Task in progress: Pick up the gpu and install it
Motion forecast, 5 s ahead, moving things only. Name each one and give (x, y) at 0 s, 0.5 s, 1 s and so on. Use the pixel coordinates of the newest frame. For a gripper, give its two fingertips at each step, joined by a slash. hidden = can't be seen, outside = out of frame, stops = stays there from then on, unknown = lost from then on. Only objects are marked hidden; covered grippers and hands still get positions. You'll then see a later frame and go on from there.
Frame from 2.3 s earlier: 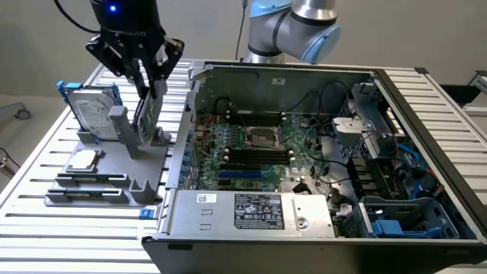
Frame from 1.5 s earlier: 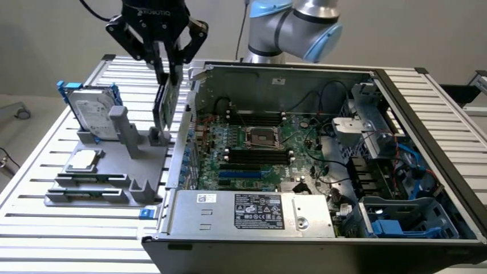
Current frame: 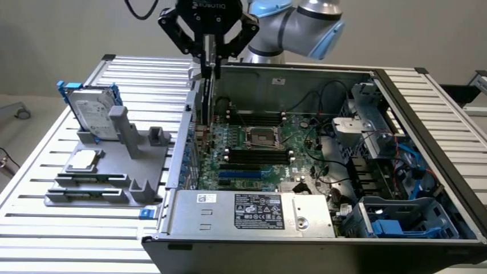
graphics card: (208, 93) (224, 93) (240, 94) (255, 95) (264, 96) (272, 97) stops
gripper: (217, 75)/(206, 74) (231, 76)/(221, 75) (245, 77)/(235, 77) (259, 79)/(249, 79) (271, 80)/(261, 80) (274, 82)/(265, 82) stops

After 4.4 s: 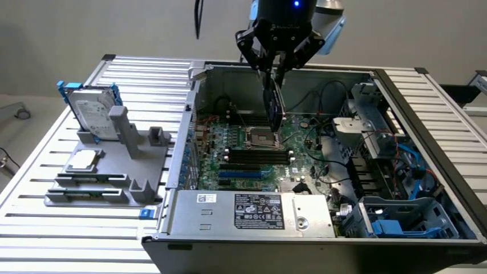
graphics card: (273, 100) (273, 100) (273, 99) (272, 98) (272, 97) (271, 96) (269, 94) (268, 93) (267, 92) stops

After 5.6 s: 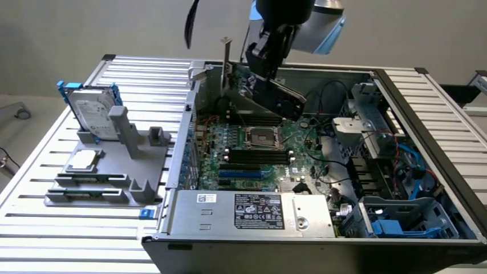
graphics card: (263, 91) (262, 91) (261, 91) (260, 92) (259, 93) (260, 93) (262, 94) (263, 97) (263, 100) (263, 104) (263, 107)
gripper: (266, 82)/(261, 87) (264, 83)/(260, 88) (263, 84)/(260, 89) (261, 85)/(259, 91) (260, 85)/(259, 91) (261, 84)/(260, 91) (263, 85)/(263, 92) (263, 87)/(264, 93) (262, 89)/(264, 96) (264, 94)/(265, 101) (263, 99)/(264, 106)

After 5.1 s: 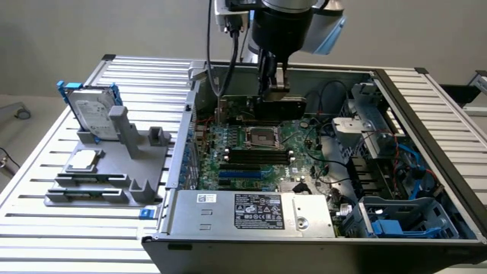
graphics card: (263, 108) (262, 112) (261, 116) (259, 120) (258, 124) (257, 128) (254, 132) (252, 136) (249, 141) stops
gripper: (262, 100)/(264, 106) (261, 104)/(263, 111) (261, 107)/(262, 114) (260, 111)/(261, 118) (260, 116)/(261, 123) (259, 120)/(260, 127) (256, 124)/(257, 131) (254, 128)/(254, 135) (251, 133)/(252, 140) stops

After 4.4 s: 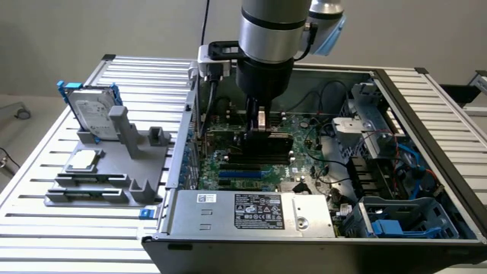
graphics card: (247, 142) (247, 143) (246, 145) (245, 148) (243, 150) (242, 152) (241, 153) (240, 155) (239, 156) stops
gripper: (250, 135)/(251, 142) (250, 135)/(251, 142) (250, 136)/(251, 143) (249, 139)/(249, 147) (247, 142)/(248, 149) (246, 144)/(247, 151) (245, 146)/(246, 153) (244, 147)/(245, 154) stops

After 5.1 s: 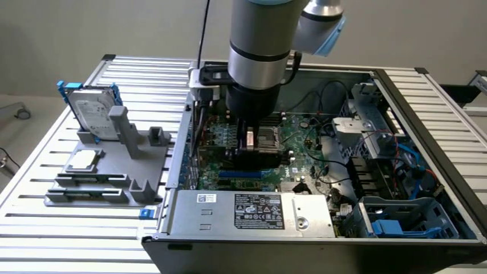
gripper: (241, 150)/(242, 157) (241, 150)/(241, 158) (241, 151)/(241, 158) (240, 152)/(241, 159) (240, 153)/(240, 160) (239, 154)/(240, 161) (239, 155)/(240, 162) (238, 156)/(239, 163) stops

